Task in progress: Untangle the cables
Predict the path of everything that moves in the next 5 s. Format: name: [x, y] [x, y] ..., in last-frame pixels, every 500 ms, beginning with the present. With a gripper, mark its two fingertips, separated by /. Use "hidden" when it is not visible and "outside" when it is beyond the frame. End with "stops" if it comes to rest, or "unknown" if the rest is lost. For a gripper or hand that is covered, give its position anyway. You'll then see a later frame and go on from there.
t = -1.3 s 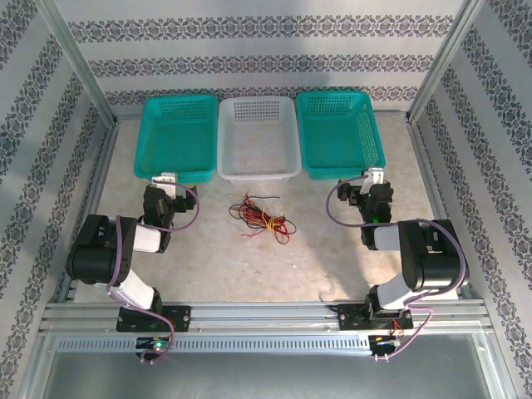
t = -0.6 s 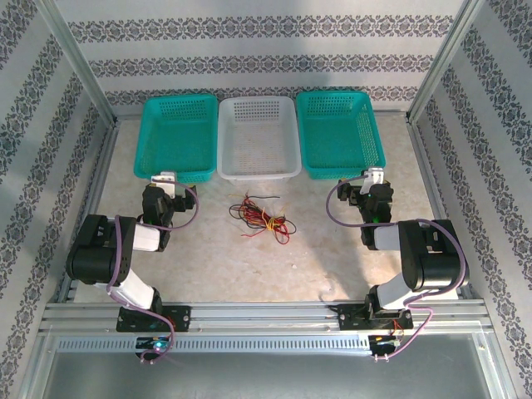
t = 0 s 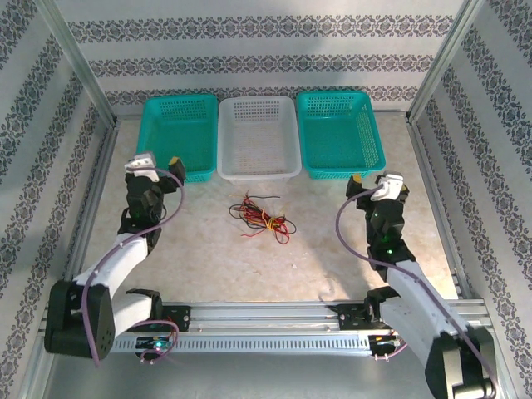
yellow cable: [268, 221] [268, 221] [268, 221] [268, 221] [262, 218] [246, 208] [247, 203] [252, 195] [257, 187] [261, 180] [260, 173]
red cable: [263, 220] [263, 220] [263, 220] [263, 220] [257, 216] [240, 205] [239, 197] [245, 189] [251, 181] [255, 174] [254, 165]
yellow cable: [254, 211] [254, 211] [254, 211] [254, 211] [247, 205] [229, 192] [232, 183] [238, 174] [243, 164] [248, 157] [244, 147]
bundle of red and black cables: [261, 219] [261, 219] [261, 219] [261, 219] [256, 214] [239, 204] [238, 195] [243, 187] [248, 179] [252, 173] [250, 163]
robot's left gripper: [144, 167]/[174, 160] [197, 199]/[224, 198] [214, 198]/[236, 195] [217, 206]/[237, 199] [219, 216]/[238, 203] [231, 211]/[247, 196] [243, 195]/[244, 195] [250, 180]/[250, 180] [253, 169]/[253, 169] [254, 172]/[254, 172] [253, 159]/[253, 159]
robot's right gripper: [359, 175]/[391, 181] [328, 196]/[355, 209] [276, 208]/[304, 209] [273, 221]/[287, 220] [275, 220]/[276, 220] [255, 209]/[257, 208] [253, 206]/[254, 205] [286, 169]/[314, 168] [276, 167]/[287, 170] [280, 157]/[281, 157] [284, 171]/[284, 171]

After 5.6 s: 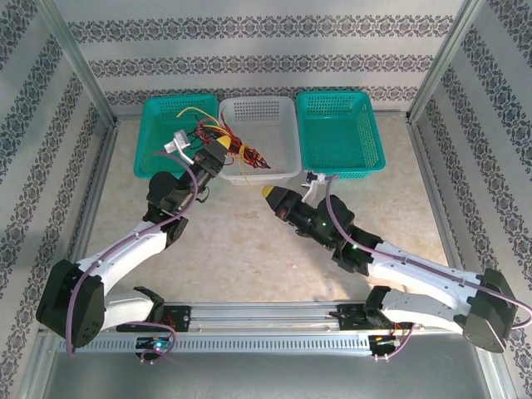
yellow cable: [241, 156] [243, 170] [243, 175] [249, 174] [249, 172] [242, 169] [238, 165] [237, 170] [237, 174] [287, 170] [320, 154]
red cable: [232, 144] [235, 165] [235, 173] [241, 175] [241, 171] [231, 159] [224, 154] [218, 165] [212, 175] [209, 179] [207, 204]
yellow cable: [215, 130] [220, 149] [220, 155] [228, 157] [226, 151] [215, 141] [206, 139] [200, 151] [195, 163] [193, 170] [194, 194]
bundle of red and black cables: [227, 142] [231, 163] [230, 170] [236, 174] [235, 169] [226, 157] [219, 153] [214, 164] [208, 175] [206, 179] [206, 204]
robot's left gripper: [226, 137]/[227, 137] [227, 159]/[228, 159] [229, 168]/[230, 168] [238, 177]/[238, 177] [239, 167]/[238, 167] [222, 146]/[222, 147] [217, 145]/[217, 145] [212, 158]/[213, 158] [203, 170]/[204, 170] [197, 181]/[198, 181] [198, 203]/[199, 203]
robot's right gripper: [264, 190]/[264, 190] [274, 172]/[274, 172] [267, 154]/[267, 154] [288, 130]/[288, 130] [286, 150]/[287, 150] [265, 199]/[265, 200] [273, 200]/[274, 200] [280, 176]/[281, 176] [298, 154]/[299, 154] [373, 142]/[373, 142] [419, 145]/[420, 145]

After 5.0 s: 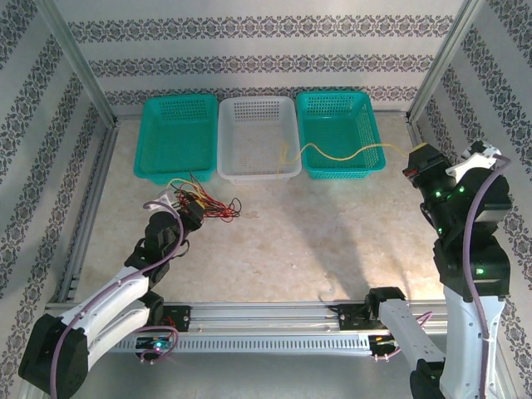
yellow cable: [320, 154] [303, 171] [291, 185] [283, 168] [286, 155] [275, 162] [266, 164] [252, 155] [205, 119] [188, 118] [186, 137]
red cable: [207, 204] [253, 234] [252, 228] stops
yellow cable: [194, 194] [249, 221] stops
bundle of red and black cables: [206, 204] [251, 234] stops
robot's left gripper: [199, 203]/[200, 203] [233, 220]/[252, 213] [212, 216]/[239, 216] [197, 181]/[224, 189] [178, 194]/[199, 192] [216, 176]/[227, 175] [219, 179]/[225, 178] [207, 164]/[207, 164] [156, 127]/[156, 127] [163, 141]/[168, 135] [154, 144]/[171, 128]
robot's right gripper: [419, 145]/[419, 145] [388, 162]/[388, 162] [372, 159]/[372, 159] [356, 150]/[357, 151] [373, 139]/[374, 140] [334, 127]/[334, 127] [325, 126]/[325, 126] [322, 124]/[336, 130] [322, 168]/[337, 177] [325, 187]/[339, 195] [300, 200]/[328, 209]

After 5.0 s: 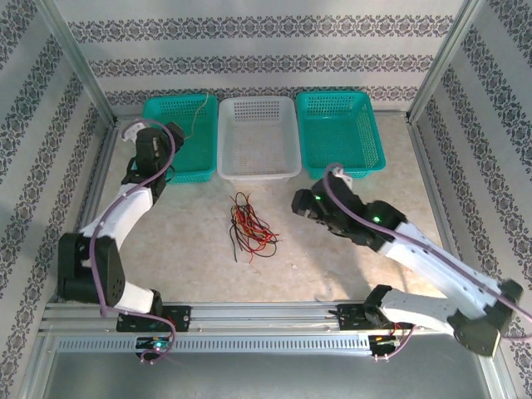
red cable: [252, 228] [252, 228] [252, 228] [252, 228] [252, 228] [252, 228] [253, 227] [257, 225] [260, 222] [265, 215] [283, 186]
yellow cable: [249, 221] [249, 221] [249, 221] [249, 221] [249, 221] [249, 221] [250, 221] [254, 220] [259, 216] [262, 212] [269, 218]
robot's left gripper: [154, 144]/[171, 128] [201, 178]/[212, 174] [215, 221]/[223, 217] [215, 220]/[227, 213] [216, 218]/[224, 214] [217, 218]/[227, 213] [217, 219]/[228, 214] [224, 218]/[235, 212] [241, 208]/[249, 203] [260, 217]/[266, 214] [255, 230]/[260, 227]
robot's right gripper: [300, 200]/[328, 209] [265, 213]/[294, 215] [239, 220]/[248, 219] [241, 220]/[259, 216] [259, 218]/[281, 216] [243, 221]/[258, 218] [251, 221]/[251, 221] [260, 183]/[260, 183] [256, 164]/[257, 164] [262, 148]/[263, 147] [308, 111]/[309, 111]

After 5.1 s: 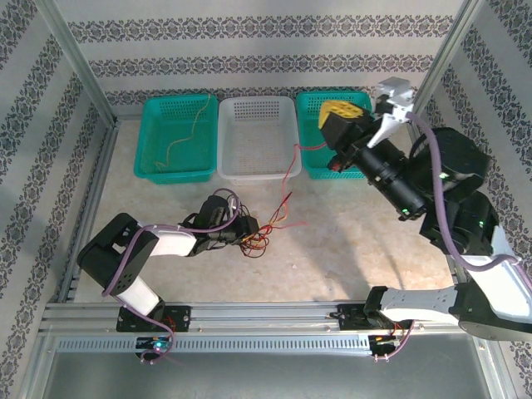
red cable: [288, 180] [342, 79] [315, 149] [292, 166] [270, 169] [251, 182] [244, 174] [244, 165] [239, 155] [273, 147] [307, 140]
yellow cable: [271, 220] [260, 215] stops
robot's left gripper: [255, 231]/[260, 228] [254, 231]/[260, 226] [229, 179]/[244, 182] [242, 179]/[260, 188] [242, 176]/[261, 187] [239, 153]/[259, 161] [248, 156]/[248, 156] [250, 145]/[250, 145] [259, 147]/[260, 147] [248, 156]/[255, 145] [212, 177]/[227, 173]
robot's right gripper: [322, 106]/[323, 106] [398, 77]/[399, 77] [320, 99]/[320, 99] [294, 104]/[295, 104] [279, 112]/[279, 111] [269, 118]/[269, 117] [270, 116]/[270, 116] [272, 164]/[288, 164] [253, 172]/[259, 172] [273, 155]/[273, 155] [338, 108]/[338, 108]

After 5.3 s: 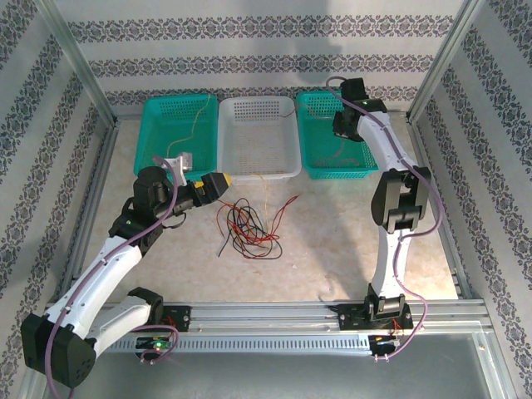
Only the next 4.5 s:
yellow cable: [260, 215] [260, 215] [260, 215] [260, 215] [261, 212] [269, 200] [278, 188] [291, 179] [303, 189] [298, 191]
bundle of red and black cables: [252, 231] [252, 231] [252, 231] [252, 231] [252, 230] [258, 232] [269, 233] [272, 234] [275, 240] [278, 245]
robot's left gripper: [212, 184]/[229, 179] [210, 201]/[226, 197] [213, 222]/[227, 219] [215, 227]/[227, 222] [213, 225]/[226, 221] [229, 224]/[242, 221] [241, 212]/[256, 209] [243, 219]/[255, 216] [226, 199]/[246, 200] [266, 189]/[278, 200]
robot's right gripper: [344, 131]/[350, 133] [339, 120]/[357, 124] [289, 203]/[307, 203] [263, 206]/[278, 206] [266, 197]/[266, 197] [268, 178]/[268, 178] [272, 169]/[272, 169] [287, 148]/[287, 147] [296, 149]/[297, 149] [289, 154]/[289, 154]

